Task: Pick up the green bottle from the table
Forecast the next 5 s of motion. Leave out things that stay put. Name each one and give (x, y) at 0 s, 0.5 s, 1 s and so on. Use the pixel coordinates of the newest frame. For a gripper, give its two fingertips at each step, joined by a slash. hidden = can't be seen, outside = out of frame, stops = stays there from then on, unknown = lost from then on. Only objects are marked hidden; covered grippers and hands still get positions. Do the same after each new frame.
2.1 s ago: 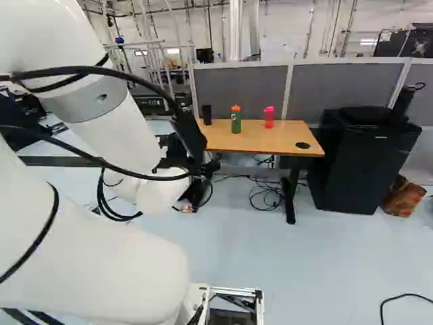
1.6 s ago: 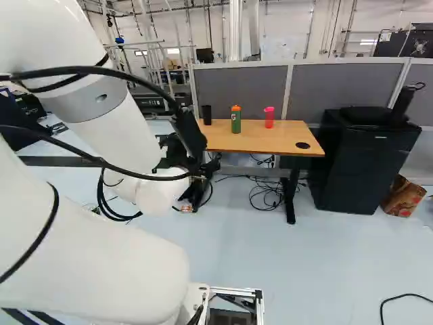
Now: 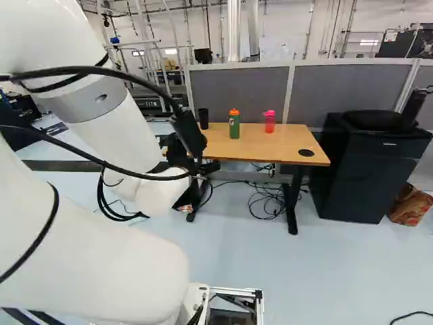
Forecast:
green bottle with orange cap: (234, 124) (233, 129) (231, 134) (227, 140) (219, 146) (217, 148) (217, 148) (217, 148) (217, 148) (220, 148) (223, 146)
black two-finger gripper: (163, 162)/(219, 164) (163, 162)/(219, 164) (163, 162)/(219, 164) (163, 162)/(219, 164) (165, 161)/(220, 163) (174, 155)/(225, 158) (185, 150)/(231, 152) (193, 152)/(235, 154) (199, 150)/(237, 152) (208, 148)/(236, 149) (216, 146)/(231, 147)

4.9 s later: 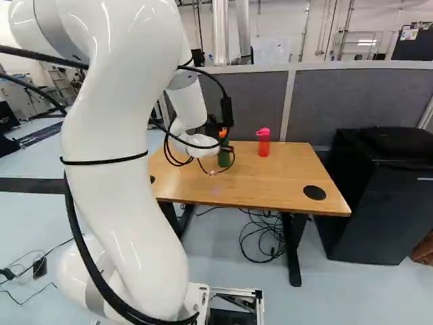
green bottle with orange cap: (223, 148) (223, 142) (223, 136) (222, 131) (221, 126) (221, 127) (219, 129) (216, 135) (211, 141) (206, 148) (201, 156)
black two-finger gripper: (216, 147)/(231, 148) (216, 142)/(231, 143) (215, 135)/(231, 137) (214, 130)/(231, 132) (213, 126)/(230, 127) (212, 126)/(230, 128) (210, 129)/(229, 131) (206, 135)/(226, 137) (201, 142)/(221, 144) (196, 149)/(216, 151) (191, 157)/(211, 159)

